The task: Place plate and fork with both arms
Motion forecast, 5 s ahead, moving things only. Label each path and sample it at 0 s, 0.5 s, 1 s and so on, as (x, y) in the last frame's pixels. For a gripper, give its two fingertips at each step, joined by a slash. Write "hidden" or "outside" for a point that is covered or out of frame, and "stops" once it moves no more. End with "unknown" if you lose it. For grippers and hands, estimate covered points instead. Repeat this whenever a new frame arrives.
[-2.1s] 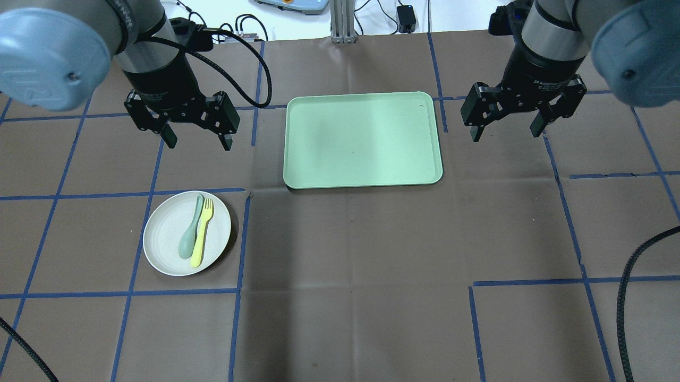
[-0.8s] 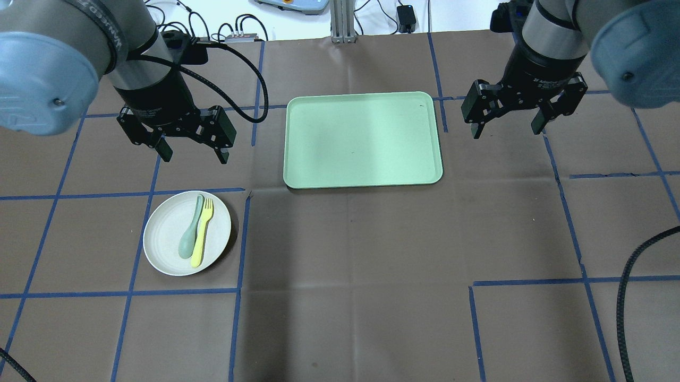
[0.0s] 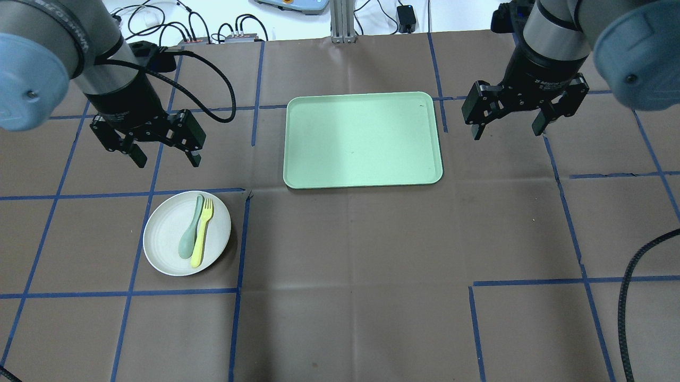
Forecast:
white round plate: (187, 232) (187, 232) (187, 232) (187, 232) (187, 232) (187, 232) (193, 221) (199, 210) (226, 184) (279, 152) (317, 137)
yellow plastic fork: (202, 232) (202, 232) (202, 232) (202, 232) (202, 232) (202, 232) (208, 220) (214, 208) (240, 182) (292, 150) (329, 136)
pale green spoon: (191, 228) (191, 228) (191, 228) (191, 228) (191, 228) (191, 228) (197, 217) (203, 206) (228, 181) (280, 149) (317, 135)
robot's left gripper: (149, 164)/(199, 164) (119, 179)/(162, 179) (116, 207)/(153, 204) (118, 225)/(151, 222) (131, 228)/(160, 225) (143, 230)/(158, 228) (149, 230)/(154, 230) (157, 220)/(158, 220) (183, 190)/(185, 190) (238, 154)/(239, 153) (293, 137)/(295, 137)

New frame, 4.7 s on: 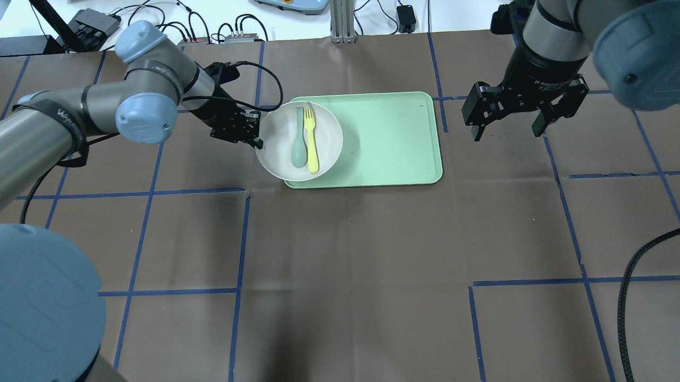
white round plate: (299, 141) (326, 135) (352, 129) (358, 128) (358, 135) (355, 135) stops
yellow plastic fork: (311, 139) (338, 134) (363, 129) (368, 128) (367, 136) (364, 136) stops
pale green spoon: (300, 139) (327, 133) (352, 128) (358, 127) (358, 134) (355, 134) stops
robot's left gripper: (259, 145)/(260, 145) (305, 137)/(306, 137) (313, 129)/(315, 129) (320, 127)/(321, 126) (318, 132)/(319, 132) (313, 128)/(314, 128) (298, 121)/(322, 120) (256, 105)/(293, 106) (208, 98)/(255, 98) (190, 139)/(239, 142) (179, 175)/(228, 174)
robot's right gripper: (478, 136)/(533, 132) (478, 136)/(533, 132) (478, 136)/(533, 132) (478, 136)/(533, 132) (478, 136)/(533, 132) (478, 136)/(534, 132) (478, 136)/(534, 132) (478, 136)/(534, 132) (477, 132)/(533, 128) (476, 126)/(531, 122) (470, 118)/(524, 117)

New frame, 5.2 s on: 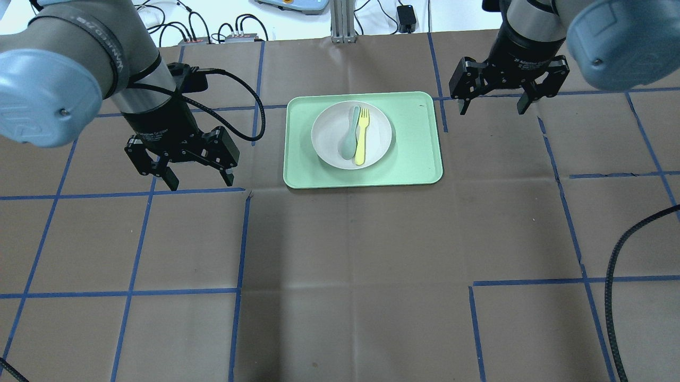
robot's left gripper: (179, 186)/(229, 182) (175, 189)/(226, 183) (166, 174)/(217, 166) (155, 166)/(205, 157) (154, 162)/(205, 153) stops
robot's right gripper: (464, 110)/(517, 110) (438, 90)/(489, 89) (381, 74)/(426, 75) (350, 79)/(389, 79) (351, 101)/(377, 101) (356, 120)/(377, 120) (357, 127)/(377, 127) (357, 129)/(377, 130) (358, 133)/(377, 133) stops

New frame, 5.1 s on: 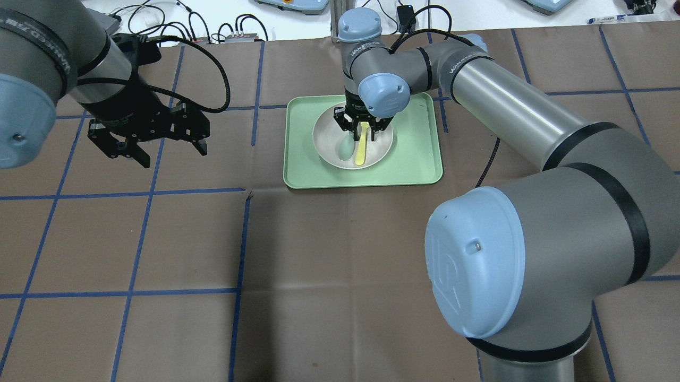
yellow plastic fork: (362, 137) (363, 134) (364, 123) (390, 114) (405, 118) (416, 127) (425, 134) stops
robot's right gripper: (359, 137)/(375, 137) (363, 134)/(369, 134) (362, 123)/(368, 123) (381, 114)/(387, 114) (414, 123)/(420, 123) (418, 134)/(424, 134) (408, 122)/(441, 122) (433, 107)/(475, 104) (482, 104)/(533, 98) (476, 110)/(532, 108) (471, 119)/(527, 117)

